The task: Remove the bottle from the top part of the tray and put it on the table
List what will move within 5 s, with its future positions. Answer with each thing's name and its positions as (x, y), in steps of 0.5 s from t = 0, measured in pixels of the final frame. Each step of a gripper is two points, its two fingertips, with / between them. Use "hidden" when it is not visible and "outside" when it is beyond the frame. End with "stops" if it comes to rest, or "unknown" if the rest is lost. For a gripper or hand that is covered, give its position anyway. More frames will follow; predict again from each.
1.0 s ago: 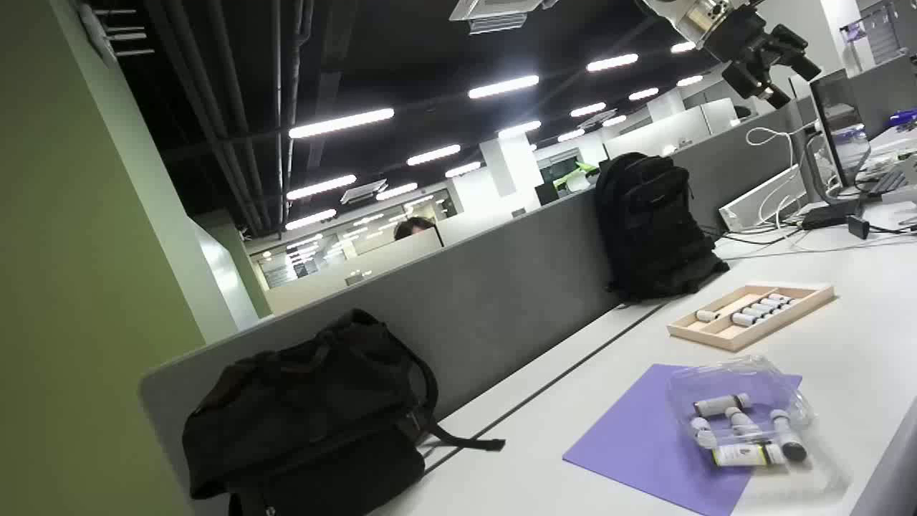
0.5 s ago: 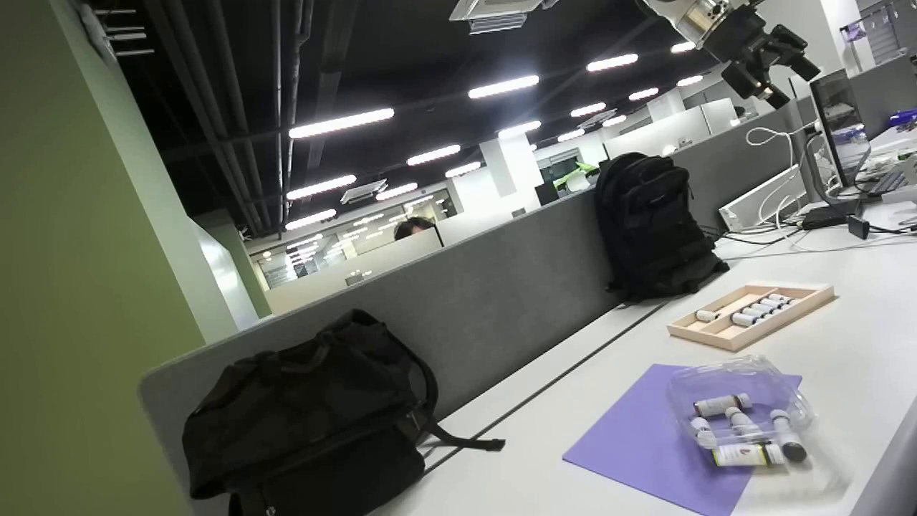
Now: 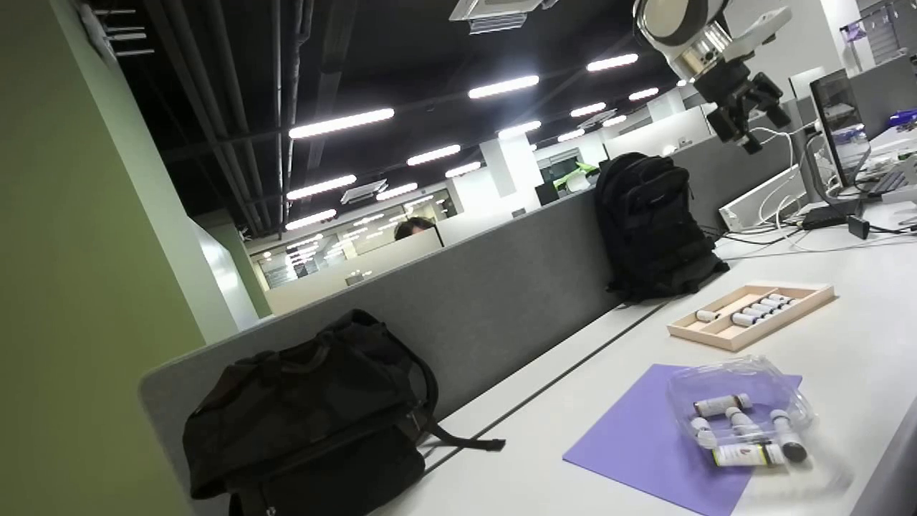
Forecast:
gripper: (780, 129)/(755, 153) (761, 224)/(736, 248) (724, 245)/(696, 267) (726, 248)/(698, 269) (703, 278)/(677, 294) (712, 304)/(685, 319) (715, 317)/(694, 329) (699, 312)/(689, 317) (667, 288)/(660, 293) (696, 291)/(679, 306) (702, 314)/(679, 331)

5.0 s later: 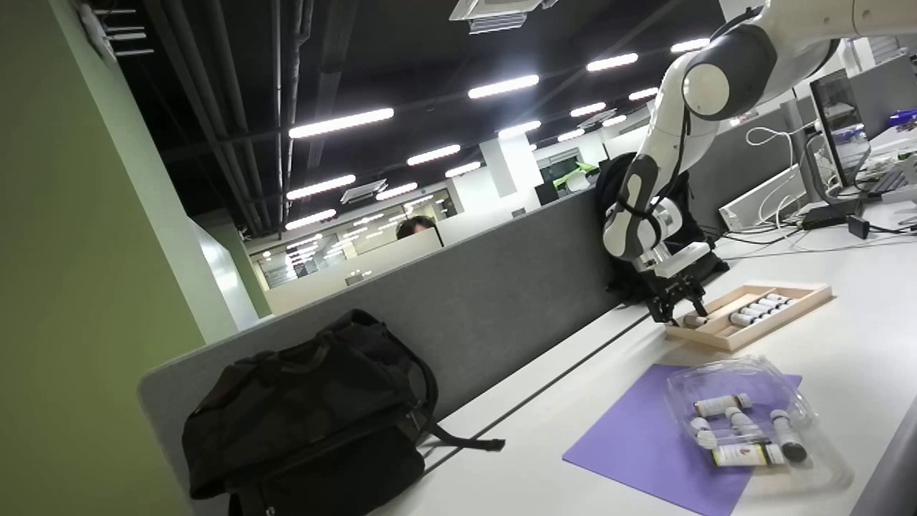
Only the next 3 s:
small white-labelled bottle: (693, 321) (690, 321) (670, 304) (628, 320) (619, 373) stops
gripper: (702, 314)/(679, 331) (699, 320)/(686, 329) (671, 296)/(661, 302) (630, 319)/(621, 325) (620, 367)/(612, 375) (616, 370)/(610, 379) (610, 347)/(596, 362)

